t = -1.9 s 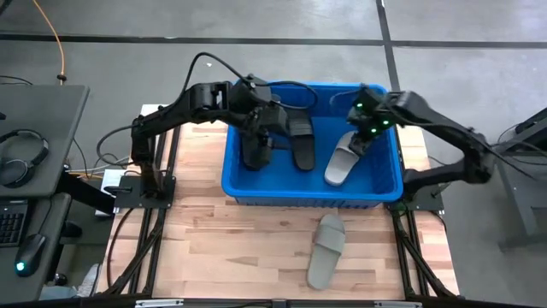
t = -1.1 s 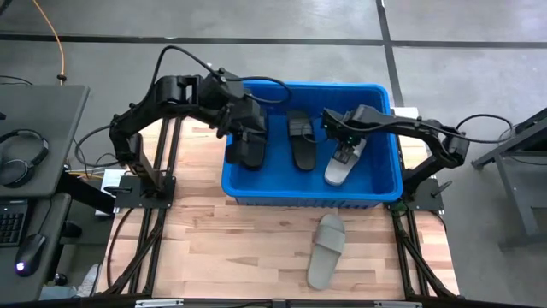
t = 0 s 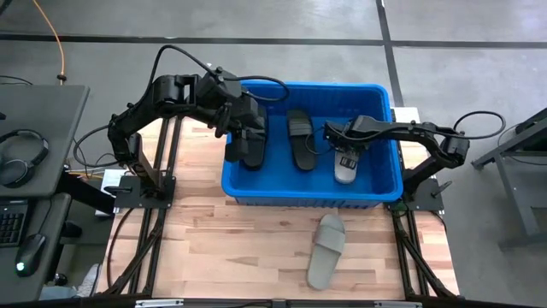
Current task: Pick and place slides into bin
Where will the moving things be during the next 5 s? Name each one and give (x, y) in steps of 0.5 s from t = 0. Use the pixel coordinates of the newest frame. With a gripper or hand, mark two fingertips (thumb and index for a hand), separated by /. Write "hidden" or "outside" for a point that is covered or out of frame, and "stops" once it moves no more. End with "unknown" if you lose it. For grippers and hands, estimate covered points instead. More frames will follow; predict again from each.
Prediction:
robot's left gripper: (263, 130)/(263, 140) (263, 131)/(263, 140) (263, 131)/(263, 140) (257, 142)/(256, 151) (246, 146)/(245, 155) (229, 150)/(227, 160) (229, 160)/(227, 170) stops
robot's right gripper: (353, 147)/(354, 146) (349, 140)/(350, 139) (349, 131)/(351, 127) (331, 138)/(332, 135) (321, 189)/(321, 186) (323, 255)/(325, 251) (322, 272)/(325, 266) (324, 271)/(332, 261) (332, 261)/(343, 251) (326, 258)/(335, 246) (323, 258)/(331, 245)

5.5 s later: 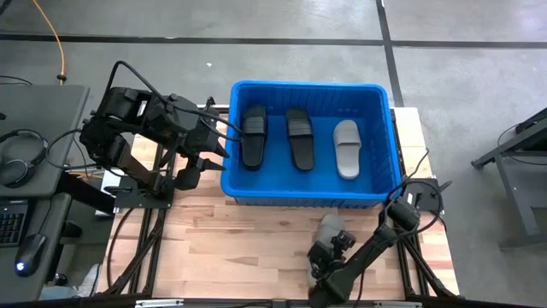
light grey slide: (327, 252) (327, 253) (326, 259) (324, 266) (326, 264) (326, 221) (331, 162) (346, 123) (356, 139) (356, 136) (356, 133)
robot's left gripper: (229, 160)/(226, 170) (229, 160)/(226, 170) (229, 160)/(226, 170) (229, 158)/(227, 168) (229, 158)/(227, 168) (229, 158)/(227, 168) (229, 154)/(228, 164) (230, 152)/(228, 163) (230, 144)/(230, 155) (231, 140)/(230, 151) (230, 139)/(231, 149)
robot's right gripper: (326, 249)/(334, 238) (332, 246)/(335, 242) (335, 247)/(335, 246) (328, 252)/(328, 252) (326, 253)/(326, 253) (323, 208)/(323, 208) (331, 128)/(331, 128) (348, 105)/(348, 105) (359, 123)/(359, 123) (360, 122)/(360, 122) (355, 121)/(355, 121)

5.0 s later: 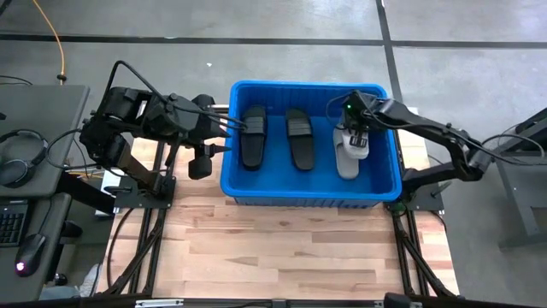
human hand: outside outside outside outside outside outside outside outside (1, 287)/(11, 285) (3, 259)/(15, 252) (8, 257)/(22, 243)
robot's left gripper: (230, 139)/(231, 149) (230, 139)/(230, 149) (230, 139)/(230, 149) (230, 139)/(230, 150) (230, 139)/(230, 149) (231, 121)/(232, 132) (170, 77)/(172, 87) (181, 97)/(181, 98) (199, 128)/(199, 128) (200, 144)/(200, 144) (200, 146)/(200, 146)
robot's right gripper: (355, 121)/(355, 121) (355, 126)/(355, 126) (355, 136)/(356, 128) (350, 135)/(352, 126) (347, 132)/(350, 124) (333, 111)/(336, 104) (387, 89)/(385, 79) (389, 103)/(389, 103) (375, 128)/(375, 128) (365, 153)/(365, 153) (383, 158)/(383, 158)

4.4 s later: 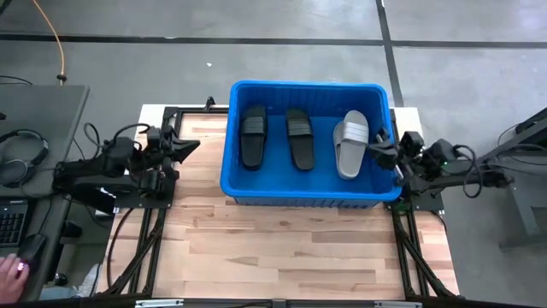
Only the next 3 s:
human hand: (2, 259)/(13, 254) (8, 258)/(21, 243) (10, 257)/(25, 245) stops
robot's left gripper: (202, 143)/(202, 143) (200, 146)/(200, 146) (201, 148)/(201, 148) (203, 155)/(203, 155) (208, 155)/(208, 155) (212, 159)/(212, 159) (213, 161)/(213, 161)
robot's right gripper: (365, 147)/(365, 147) (383, 156)/(383, 156) (387, 162)/(387, 162) (384, 165)/(384, 165) (384, 167)/(384, 167) stops

